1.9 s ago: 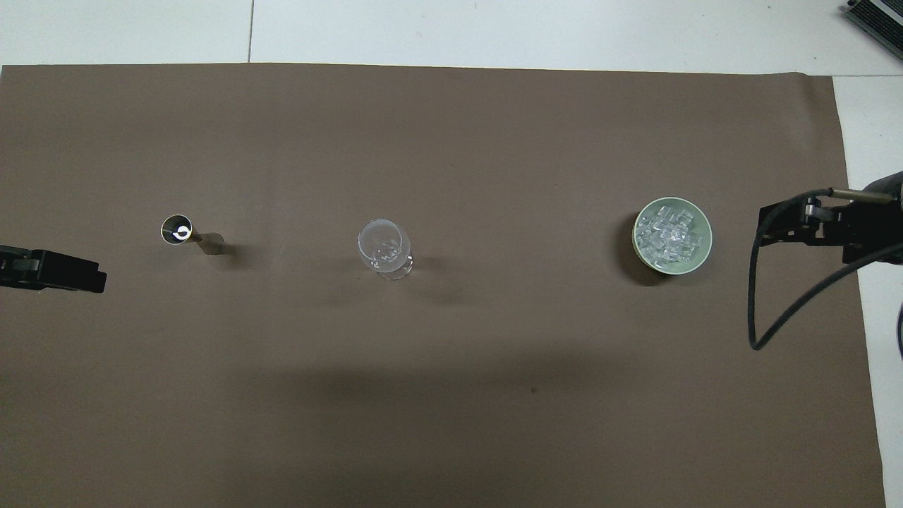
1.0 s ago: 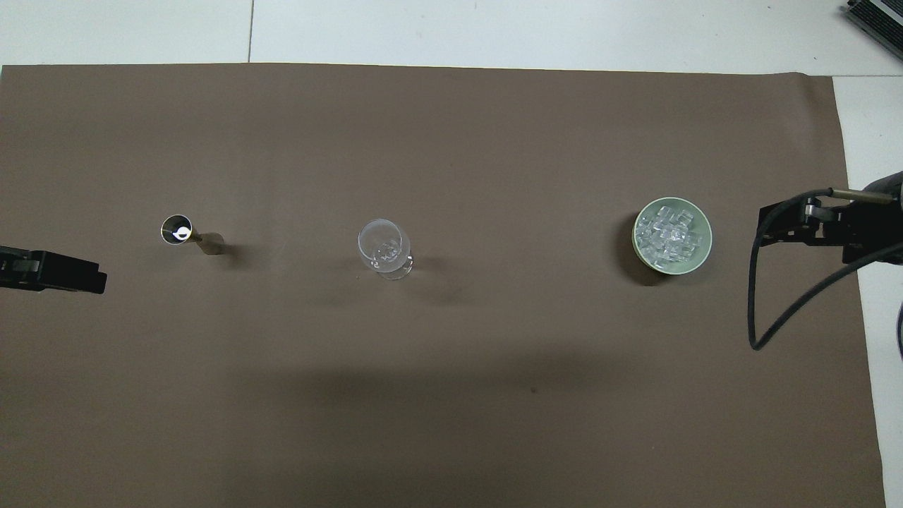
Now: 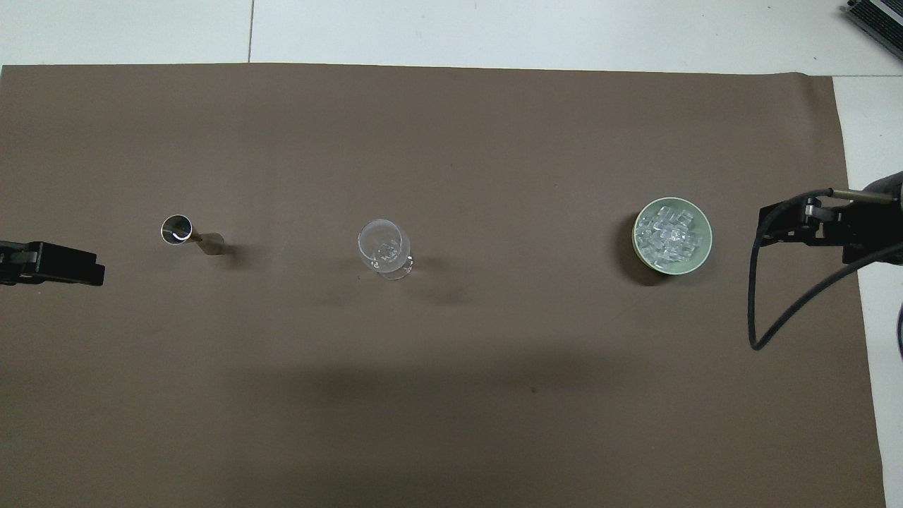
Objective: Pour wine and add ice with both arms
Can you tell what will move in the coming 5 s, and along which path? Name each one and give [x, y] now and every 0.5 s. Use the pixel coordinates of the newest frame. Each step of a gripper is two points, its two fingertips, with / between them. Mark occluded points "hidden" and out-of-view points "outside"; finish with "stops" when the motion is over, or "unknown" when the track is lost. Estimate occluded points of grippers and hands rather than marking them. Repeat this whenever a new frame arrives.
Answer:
robot's left gripper: [122, 255]/[47, 276] [138, 251]/[75, 294] [113, 235]/[82, 301] [90, 218]/[78, 284] [100, 202]/[100, 260] [124, 207]/[130, 256] [152, 204]/[160, 252] [182, 199]/[189, 248] [205, 202]/[211, 252] [199, 204]/[206, 253] [200, 212]/[205, 244]

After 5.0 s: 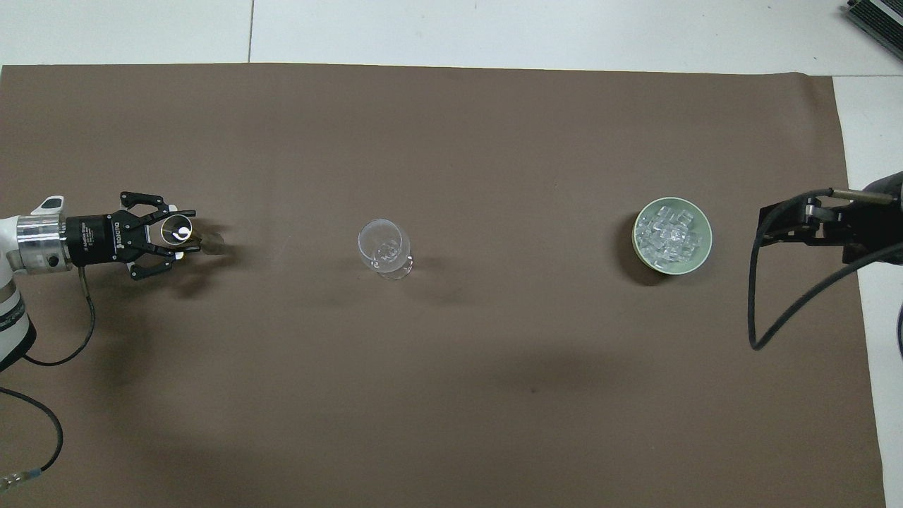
metal jigger: [190, 234] [190, 234] [191, 231] [191, 230] [185, 230] [178, 222] [183, 207] [220, 200] [275, 207] [292, 210] [323, 232]
robot's left gripper: [200, 212]/[205, 244] [202, 214]/[206, 242] [206, 222]/[208, 235] [206, 223]/[208, 235] [192, 218]/[194, 230] [183, 199]/[185, 212] [204, 196]/[205, 210] [238, 192]/[238, 206] [299, 205]/[297, 219] [336, 228]/[333, 242] [335, 234]/[331, 248]

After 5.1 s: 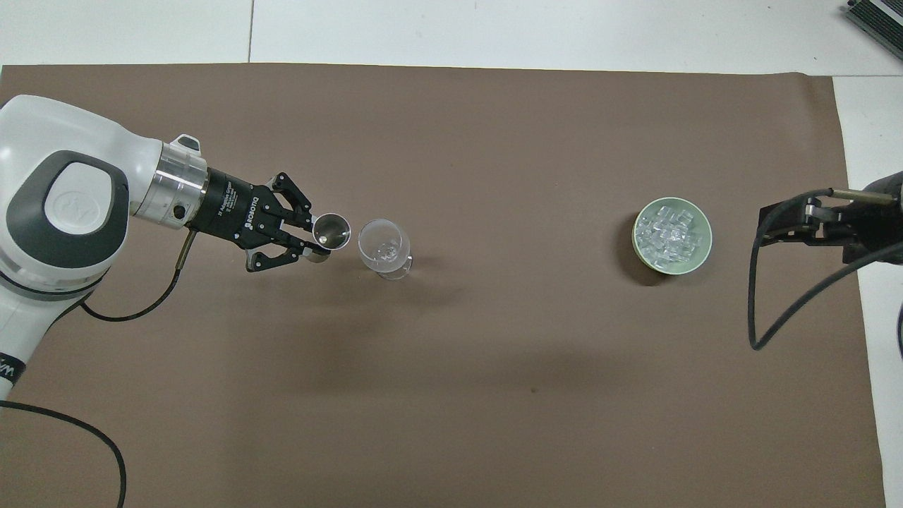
metal jigger: [327, 236] [338, 238] [342, 236] [345, 230] [353, 232] [353, 233] [354, 236] stops
robot's right gripper: [845, 253]/[762, 237] [845, 253]/[762, 237] [845, 253]/[762, 237] [862, 254]/[780, 236] [864, 254]/[781, 235] [863, 252]/[780, 239] [859, 256]/[776, 244] stops

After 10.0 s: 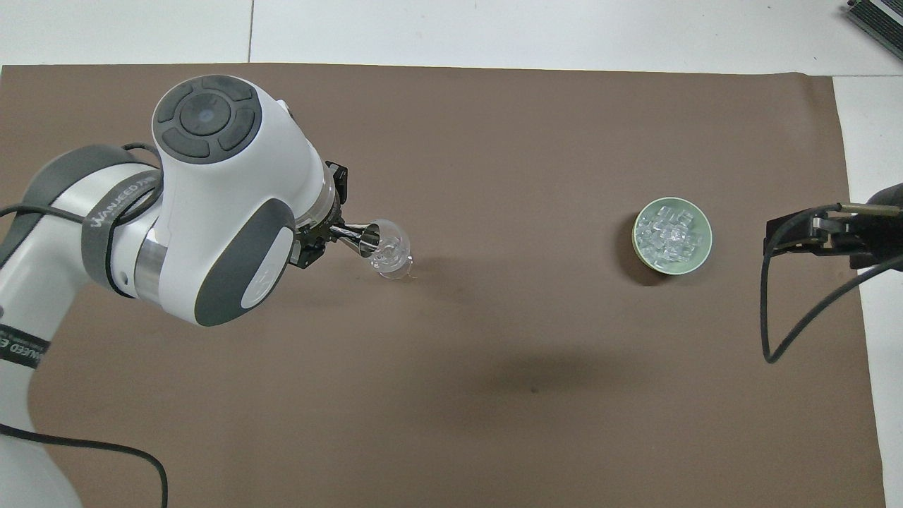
robot's left gripper: [340, 220]/[334, 234] [338, 218]/[332, 232] [336, 217]/[330, 230] [338, 217]/[332, 231] [338, 214]/[332, 228] [341, 210]/[336, 224] [338, 206]/[333, 220] stops

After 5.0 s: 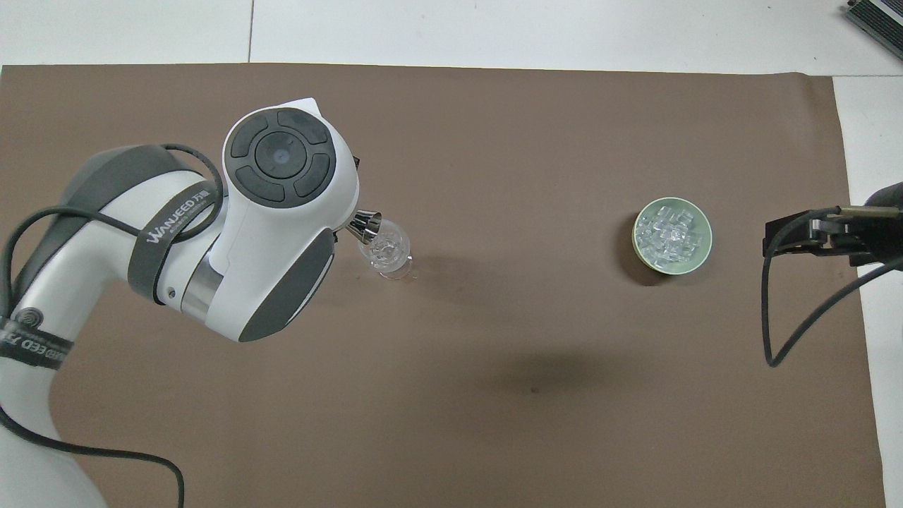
metal jigger: [356, 220] [356, 220] [356, 220] [353, 220] [339, 211] [297, 187] [247, 174] [198, 178] [167, 199] [167, 216] [181, 224]
robot's left gripper: [339, 203]/[333, 216] [340, 203]/[333, 216] [340, 203]/[333, 217] [339, 205]/[334, 219] [316, 196]/[314, 210] [265, 177]/[265, 191] [219, 172]/[221, 186] [189, 183]/[194, 195] [173, 202]/[180, 213] [176, 213]/[184, 222] [197, 221]/[205, 230]
robot's right gripper: [852, 256]/[769, 248] [851, 257]/[768, 249] [851, 258]/[768, 250] [851, 258]/[768, 250] [851, 258]/[768, 250] [839, 254]/[761, 250] [807, 252]/[737, 249] [768, 231]/[707, 229] [730, 233]/[676, 231] [712, 238]/[660, 237] [695, 238]/[660, 237]

